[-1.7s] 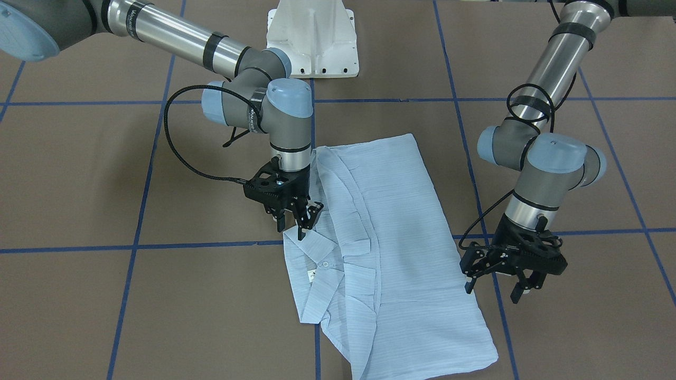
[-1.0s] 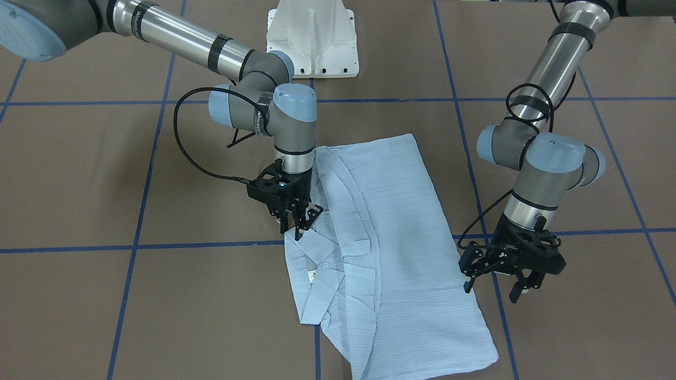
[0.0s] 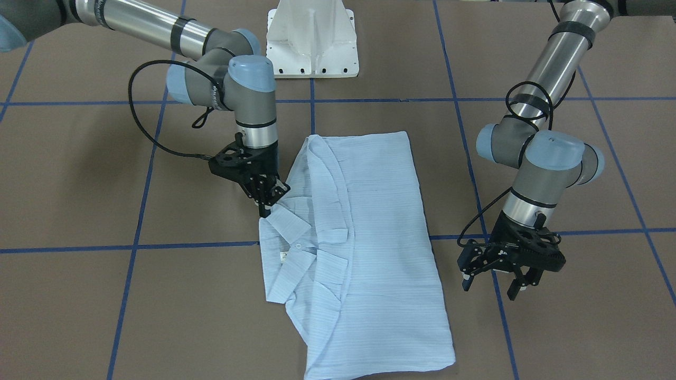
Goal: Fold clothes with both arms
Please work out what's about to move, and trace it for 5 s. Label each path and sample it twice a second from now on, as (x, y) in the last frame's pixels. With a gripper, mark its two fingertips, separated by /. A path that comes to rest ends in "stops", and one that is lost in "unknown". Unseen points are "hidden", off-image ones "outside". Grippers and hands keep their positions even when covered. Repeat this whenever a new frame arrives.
light blue shirt: (359, 257) (338, 253) (330, 251) stops
robot's left gripper: (508, 298)/(466, 289) (507, 295)/(465, 286) (500, 289)/(460, 278) (530, 286)/(488, 269) (577, 268)/(535, 249) (581, 263)/(539, 244) stops
robot's right gripper: (264, 216)/(264, 215) (239, 204)/(238, 204) (270, 199)/(248, 195) (311, 195)/(269, 191) (341, 203)/(304, 201) (335, 191)/(301, 191) (326, 188)/(294, 188) (322, 189)/(291, 189) (320, 190)/(289, 189) (313, 191)/(282, 190) (296, 194)/(264, 194)

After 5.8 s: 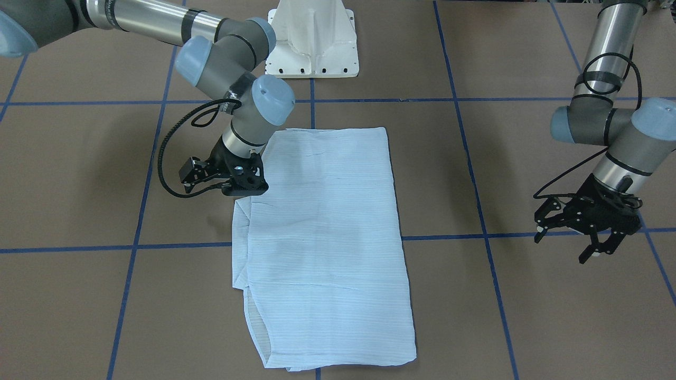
robot's left gripper: (578, 261)/(537, 242) (564, 252)/(524, 234) (507, 189)/(474, 173) (446, 135)/(415, 127) (397, 127)/(368, 125) (393, 134)/(370, 134) (393, 137)/(371, 137) (387, 138)/(369, 139) (378, 138)/(374, 138) stops
robot's right gripper: (226, 189)/(189, 190) (230, 166)/(187, 170) (239, 148)/(198, 155) (230, 147)/(194, 150) (234, 146)/(199, 149) (236, 146)/(201, 148) (236, 145)/(201, 148) (236, 145)/(202, 148) (240, 143)/(206, 146) (266, 135)/(237, 130) (298, 133)/(277, 121)

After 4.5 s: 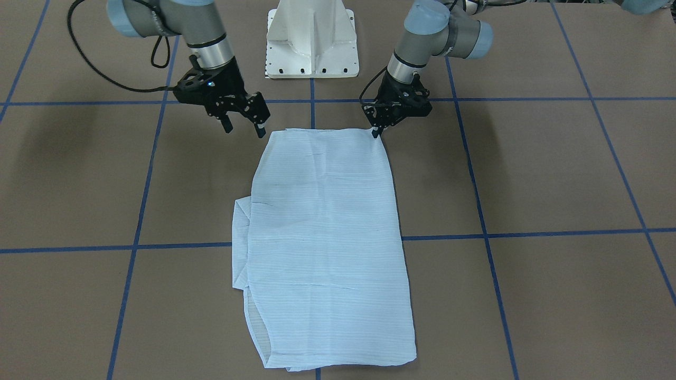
light blue shirt: (325, 251) (325, 251) (325, 251) (325, 251) (325, 251) (325, 251) (325, 243) (325, 221) (325, 199) (325, 185) (327, 188)
robot's left gripper: (375, 137)/(375, 137) (375, 138)/(375, 138) (375, 137)/(374, 137) (375, 137)/(374, 137) (375, 137)/(375, 137) (375, 137)/(375, 137) (375, 137)/(375, 137) (373, 134)/(373, 134) (359, 96)/(359, 96) (349, 45)/(349, 45) (358, 55)/(358, 55)
robot's right gripper: (265, 136)/(235, 130) (298, 133)/(276, 121) (302, 138)/(282, 125) (301, 138)/(282, 124) (301, 138)/(282, 125) (300, 140)/(285, 129) (297, 136)/(294, 134) (293, 137)/(293, 137) (277, 112)/(277, 112) (272, 71)/(271, 71) (281, 71)/(281, 71)

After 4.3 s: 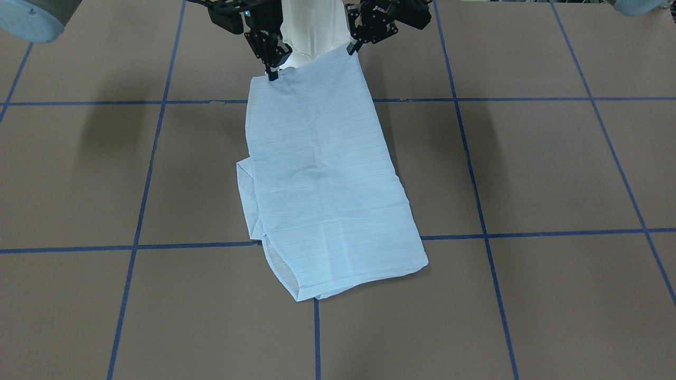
light blue shirt: (324, 184) (327, 187) (329, 191) (331, 194) (333, 200) (335, 207) (338, 214) (344, 220) (347, 223) (350, 226) (352, 228)
robot's left gripper: (350, 56)/(350, 56) (354, 46)/(354, 46) (372, 80)/(372, 80) (394, 119)/(393, 119) (407, 166)/(407, 166) (411, 204)/(411, 204) (410, 221)/(410, 221) (418, 231)/(418, 231) (417, 246)/(416, 246) (439, 254)/(419, 253) (459, 232)/(418, 226)
robot's right gripper: (273, 80)/(273, 80) (276, 66)/(276, 66) (291, 93)/(290, 93) (313, 141)/(313, 141) (321, 187)/(321, 187) (316, 205)/(316, 205) (327, 220)/(326, 220) (324, 232)/(323, 231) (318, 239)/(316, 238) (334, 244)/(300, 236) (324, 219)/(284, 211)

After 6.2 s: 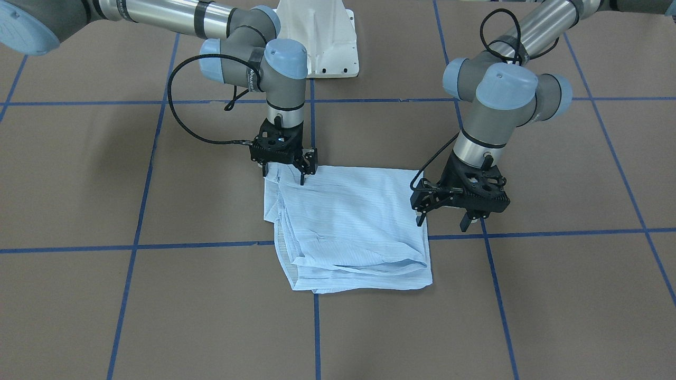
robot's left gripper: (460, 230)/(420, 224) (458, 227)/(418, 222) (442, 211)/(405, 208) (443, 204)/(407, 203) (463, 198)/(427, 196) (479, 186)/(441, 181) (514, 169)/(473, 161) (638, 145)/(588, 132) outside outside outside
robot's right gripper: (301, 183)/(267, 175) (304, 181)/(269, 174) (302, 180)/(265, 174) (298, 178)/(260, 172) (295, 179)/(257, 173) (283, 185)/(244, 181) (200, 200)/(154, 201) (49, 192)/outside outside outside outside

